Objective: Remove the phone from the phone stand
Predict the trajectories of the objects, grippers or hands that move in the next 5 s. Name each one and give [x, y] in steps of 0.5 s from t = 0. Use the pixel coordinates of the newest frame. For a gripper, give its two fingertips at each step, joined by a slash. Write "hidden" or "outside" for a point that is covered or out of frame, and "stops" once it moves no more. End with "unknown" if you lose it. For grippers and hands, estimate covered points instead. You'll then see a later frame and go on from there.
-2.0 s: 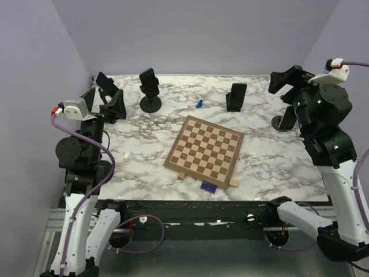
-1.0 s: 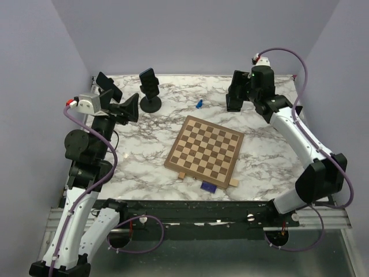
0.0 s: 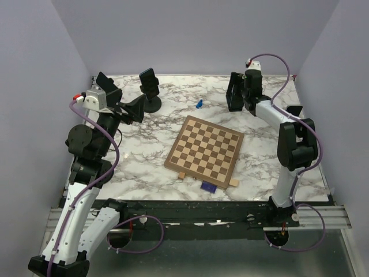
black phone with teal edge: [238, 96] [238, 96] [238, 96] [239, 96] [240, 96] [244, 97] [255, 113] [261, 147] [260, 163] [257, 166] [254, 166]
robot's left gripper: [121, 89]/[144, 94] [122, 89]/[144, 94] [123, 89]/[145, 94] [124, 89]/[146, 94] [125, 89]/[147, 94] [125, 89]/[147, 95] [124, 91]/[147, 98] [127, 93]/[149, 101] [128, 93]/[151, 101] stops
robot's right gripper: [230, 86]/[247, 88] [231, 86]/[248, 88] [232, 87]/[250, 88] [234, 87]/[250, 88] [234, 87]/[248, 88] [239, 84]/[253, 85] [250, 104]/[266, 107] [254, 138]/[270, 140] [252, 153]/[268, 155] [249, 158]/[264, 159] [246, 155]/[265, 157]

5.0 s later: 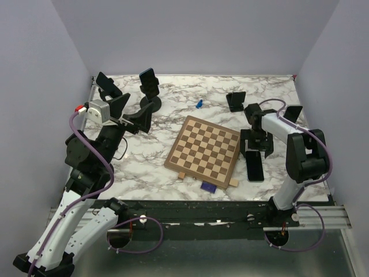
black phone: [289, 118] [289, 118] [289, 118] [289, 118] [289, 118] [289, 118] [290, 117] [292, 114] [279, 114] [273, 136] [276, 153]
robot's left gripper: [130, 93]/[152, 101] [129, 93]/[152, 101] [127, 93]/[151, 101] [131, 96]/[154, 105] [132, 97]/[156, 108] [133, 97]/[156, 108] [133, 97]/[157, 108] [133, 97]/[157, 108] [134, 97]/[157, 108] [134, 97]/[158, 109] [137, 98]/[160, 111]
robot's right gripper: [246, 156]/[265, 157] [253, 117]/[273, 122] [279, 96]/[298, 105] [283, 113]/[299, 119] [283, 114]/[300, 116] [282, 114]/[299, 115] [283, 113]/[297, 113] [286, 108]/[301, 109] [275, 108]/[291, 110] [263, 132]/[279, 134] [270, 147]/[286, 148]

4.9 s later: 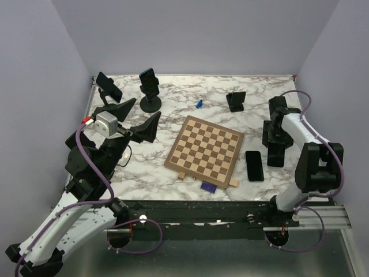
black phone: [276, 152] [275, 157] [274, 159] [272, 159] [270, 160] [270, 160] [270, 160] [270, 160] [269, 166] stops
robot's right gripper: [269, 147]/[285, 148] [268, 152]/[284, 152] [266, 156]/[282, 155] [263, 156]/[280, 155] [263, 151]/[283, 151] [267, 125]/[284, 132] [270, 137]/[282, 144] [269, 143]/[276, 148] [266, 149]/[276, 155] [265, 113]/[280, 123] [230, 112]/[243, 117]

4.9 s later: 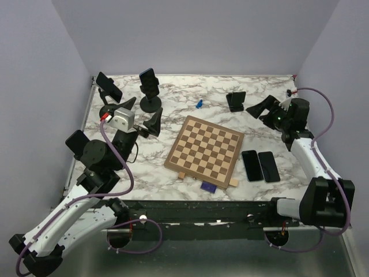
black phone with blue edge: [149, 83] [149, 83] [149, 83] [149, 83] [150, 84] [152, 89] [155, 94] [156, 99] [155, 101] stops
black clamp phone stand with round base: [150, 97] [150, 97] [150, 97] [150, 97] [151, 98] [153, 103] [155, 108] [156, 112] [155, 115] stops
robot's left gripper: [137, 97]/[162, 107] [128, 98]/[154, 103] [103, 102]/[130, 99] [102, 102]/[129, 99] [103, 102]/[130, 99] [107, 102]/[134, 99] [119, 103]/[144, 101] [131, 129]/[151, 126] [138, 130]/[151, 125] [140, 112]/[151, 112] [145, 108]/[152, 108]
robot's right gripper: [247, 109]/[258, 116] [195, 106]/[209, 107] [159, 84]/[172, 81] [139, 81]/[152, 74] [136, 83]/[151, 75] [140, 82]/[151, 76] [143, 88]/[156, 83] [148, 98]/[159, 91] [146, 101]/[157, 94] stops

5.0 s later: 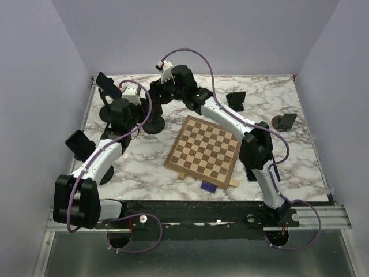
robot's left gripper: [145, 108]/[152, 108] [147, 107]/[151, 108] [148, 107]/[152, 108] [148, 107]/[153, 108] [153, 108]/[157, 109] [153, 109]/[157, 110] [150, 108]/[157, 109] [144, 111]/[159, 113] [146, 110]/[157, 110] [147, 106]/[157, 107] [150, 108]/[155, 108]

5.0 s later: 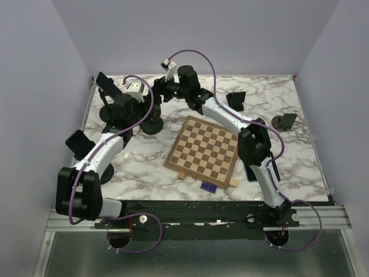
black clamp phone stand with round base: [152, 117] [153, 118] [152, 118] [154, 118] [155, 118] [154, 117] [152, 118] [150, 123] [149, 127] stops
robot's left gripper: [150, 108]/[155, 108] [152, 109]/[156, 109] [153, 109]/[157, 109] [154, 110]/[157, 111] [153, 110]/[156, 110] [153, 110]/[157, 111] [152, 110]/[156, 111] [146, 109]/[161, 114] [144, 108]/[155, 111] stops
robot's right gripper: [144, 100]/[153, 94] [147, 101]/[153, 94] [150, 102]/[151, 95] [152, 101]/[154, 96] [142, 96]/[154, 90] [143, 98]/[155, 92] [142, 102]/[149, 93] [140, 106]/[145, 98] [140, 105]/[146, 98] [140, 103]/[146, 97] [143, 102]/[147, 97]

